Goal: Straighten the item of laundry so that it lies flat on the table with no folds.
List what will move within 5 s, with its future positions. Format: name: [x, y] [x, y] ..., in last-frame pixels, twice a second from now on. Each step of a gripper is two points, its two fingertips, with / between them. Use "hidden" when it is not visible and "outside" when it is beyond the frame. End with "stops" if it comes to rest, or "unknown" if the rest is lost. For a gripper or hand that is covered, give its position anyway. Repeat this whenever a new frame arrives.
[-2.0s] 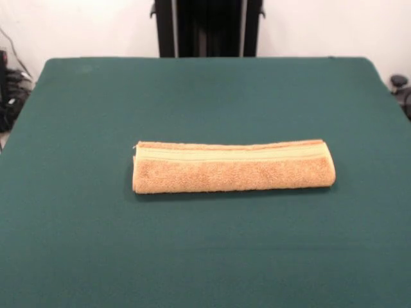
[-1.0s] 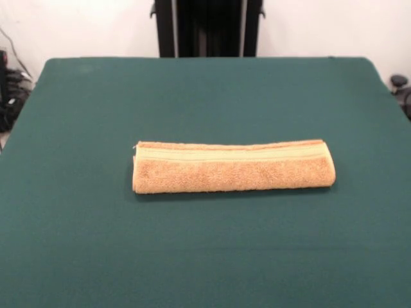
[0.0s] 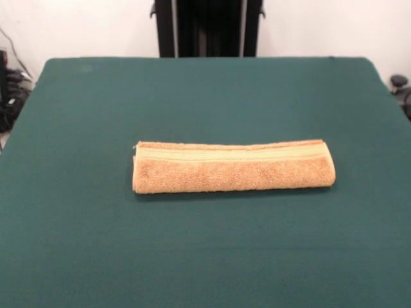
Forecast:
gripper: outside outside [299, 17]/[272, 16] [287, 65]/[263, 64] [271, 101]/[248, 100] [256, 113]/[234, 112] [276, 118]/[254, 121] [307, 117]/[288, 125] [327, 119]/[310, 130] [319, 126]/[304, 137] [313, 130]/[300, 141]

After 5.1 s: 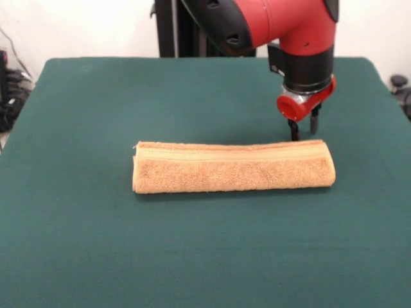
gripper: [313, 130]/[300, 141] [313, 130]/[300, 142] [313, 129]/[298, 141] [298, 114]/[281, 126] [292, 111]/[274, 124] [294, 125]/[277, 137] [296, 140]/[280, 152] stops

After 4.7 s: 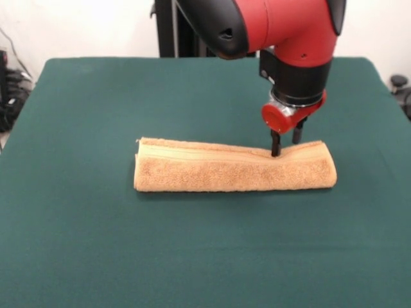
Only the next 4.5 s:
gripper: [295, 142]/[280, 153] [295, 143]/[280, 153] [296, 143]/[280, 153] [295, 144]/[279, 153] [282, 150]/[282, 150] [282, 149]/[282, 149] [285, 147]/[285, 147] [291, 131]/[291, 131] [295, 120]/[295, 120] [294, 119]/[294, 119]

